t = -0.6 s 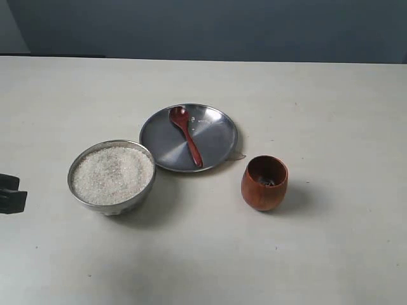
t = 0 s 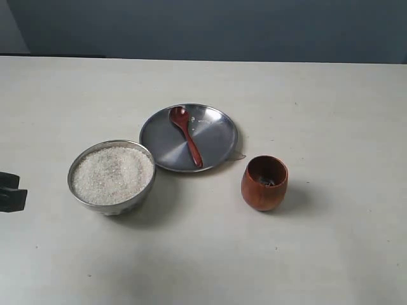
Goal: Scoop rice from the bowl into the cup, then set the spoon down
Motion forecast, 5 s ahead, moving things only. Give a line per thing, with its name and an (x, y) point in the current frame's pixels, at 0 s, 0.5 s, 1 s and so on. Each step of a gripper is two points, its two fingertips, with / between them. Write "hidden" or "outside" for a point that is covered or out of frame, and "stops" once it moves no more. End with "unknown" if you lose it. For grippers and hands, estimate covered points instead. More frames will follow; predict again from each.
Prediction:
robot's left gripper: (8, 188)/(9, 188) (8, 187)/(9, 187) (8, 187)/(9, 187) (8, 187)/(9, 187) (8, 187)/(9, 187) (8, 187)/(8, 187) outside outside outside outside outside

